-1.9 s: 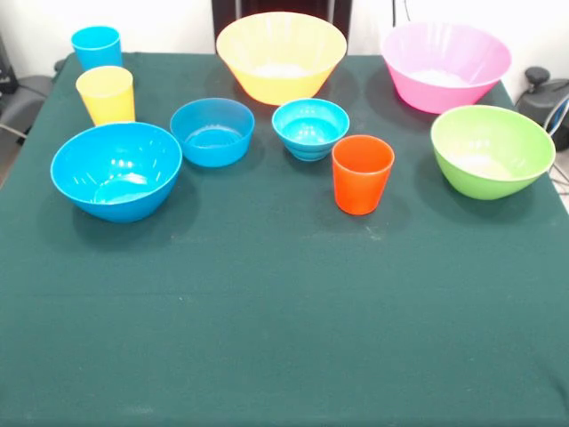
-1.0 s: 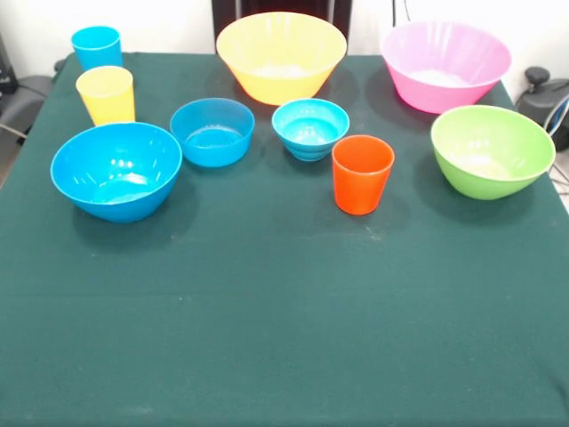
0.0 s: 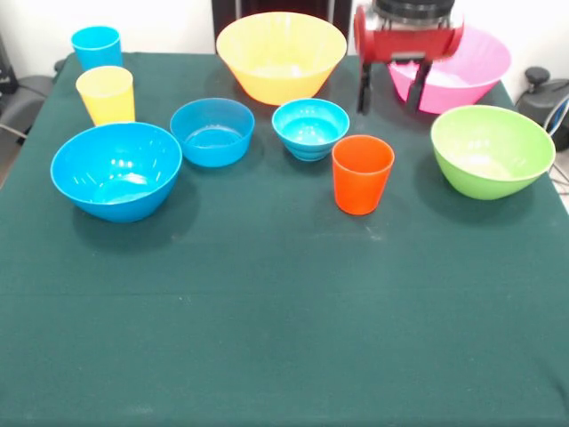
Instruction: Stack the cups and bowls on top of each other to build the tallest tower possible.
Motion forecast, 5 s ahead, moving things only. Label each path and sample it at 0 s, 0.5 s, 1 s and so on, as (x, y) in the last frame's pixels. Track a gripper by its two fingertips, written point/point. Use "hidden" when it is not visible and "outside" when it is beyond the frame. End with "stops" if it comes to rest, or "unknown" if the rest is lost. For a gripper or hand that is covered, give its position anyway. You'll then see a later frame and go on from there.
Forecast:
orange cup: (361, 173) (361, 173) (361, 173) (361, 173) (358, 172) (358, 173) (359, 178) (360, 186) (361, 195) (359, 199) (355, 203)
gripper: (410, 113)/(375, 114) (401, 163)/(368, 165) (396, 176)/(365, 177) (394, 178)/(363, 180) (393, 178)/(374, 179) (386, 184)/(386, 184) (387, 189)/(387, 189) (386, 208)/(386, 208) (387, 222)/(387, 222) (386, 228)/(386, 228) (382, 234)/(382, 234)

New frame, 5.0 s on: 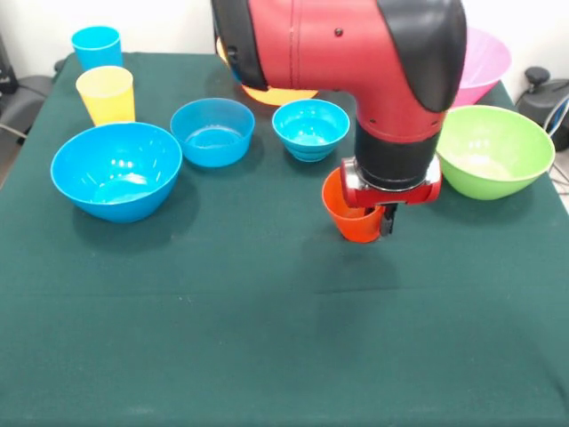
orange cup: (355, 203) (346, 222) (347, 235) (364, 231) (360, 243) (329, 257) (298, 265) (291, 273) (292, 280) (294, 285) (300, 290)
gripper: (382, 234)/(382, 234) (378, 240)/(378, 240) (383, 250)/(383, 250) (403, 243)/(403, 243) (402, 259)/(402, 259) (372, 273)/(372, 273) (326, 279)/(326, 279) (326, 297)/(326, 297) (328, 303)/(328, 303) (330, 309)/(330, 309) (337, 312)/(337, 312)

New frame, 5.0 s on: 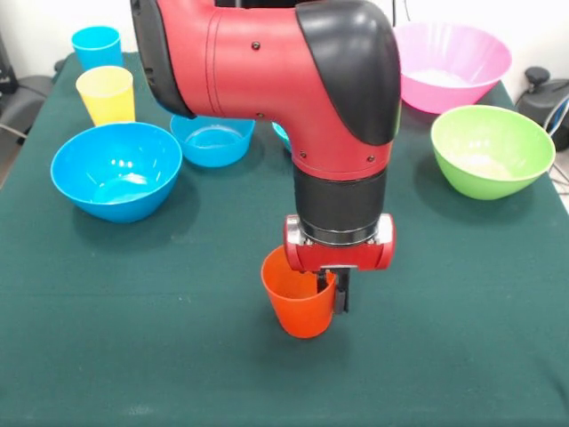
orange cup: (300, 290) (310, 286) (318, 286) (326, 286) (322, 284) (311, 280) (305, 283) (316, 277) stops
gripper: (337, 312)/(337, 312) (367, 313)/(329, 314) (374, 312)/(337, 313) (376, 299)/(340, 300) (372, 283)/(335, 284) (345, 263)/(307, 263) (328, 246)/(289, 247) (339, 244)/(299, 245) (353, 243)/(313, 244) (356, 241)/(316, 242) (351, 239)/(310, 240)

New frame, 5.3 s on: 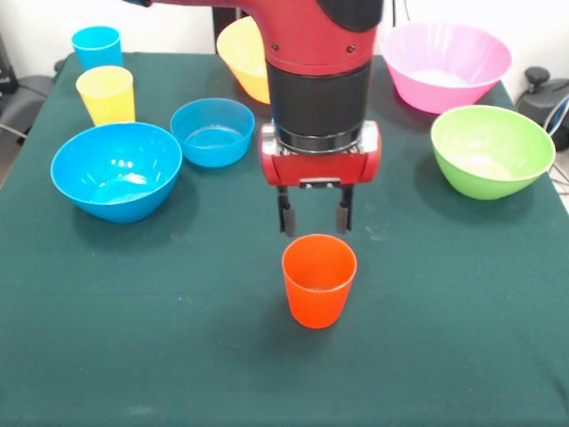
gripper: (341, 231)/(300, 232) (297, 200)/(259, 200) (256, 189)/(220, 188) (258, 199)/(222, 200) (282, 206)/(245, 209) (307, 209)/(269, 214) (314, 195)/(276, 201) (295, 158)/(259, 164) (279, 153)/(244, 158) (273, 161)/(239, 167) (278, 165)/(245, 171)

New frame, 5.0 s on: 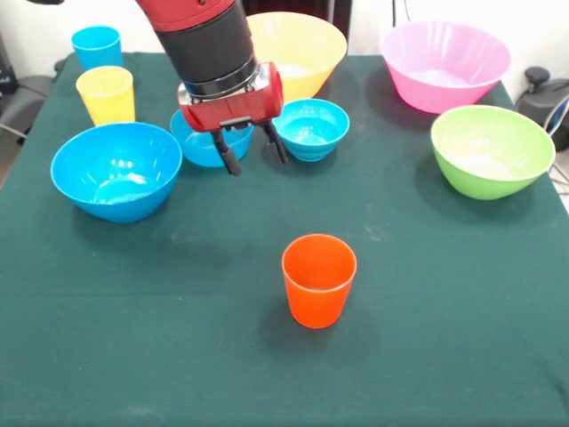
gripper: (278, 165)/(245, 171) (286, 160)/(251, 167) (279, 161)/(244, 168) (275, 166)/(241, 173) (261, 175)/(227, 181) (249, 170)/(215, 175) (253, 145)/(218, 150) (257, 130)/(222, 136) (263, 138)/(230, 144) (255, 149)/(224, 155) (227, 153)/(195, 158)

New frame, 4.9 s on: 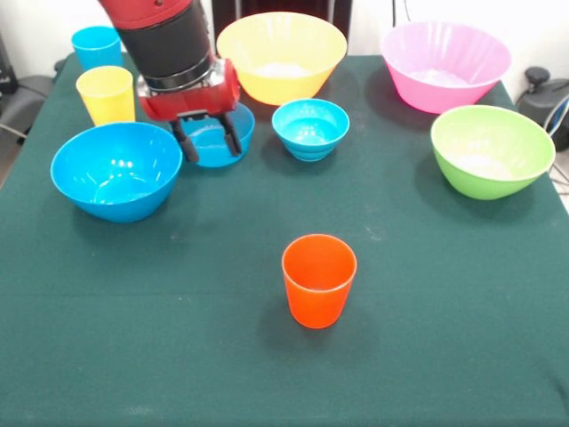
large blue bowl: (117, 172) (117, 172) (117, 172) (117, 172) (118, 172) (118, 172) (118, 172) (123, 177) (124, 183) (134, 189) (157, 203)
gripper: (233, 154)/(201, 159) (217, 145)/(184, 150) (211, 141)/(178, 146) (213, 147)/(181, 151) (210, 159)/(181, 162) (203, 170)/(174, 174) (200, 178)/(170, 182) (188, 184)/(188, 184) (189, 185)/(189, 185) (199, 182)/(199, 182) (226, 173)/(226, 173)

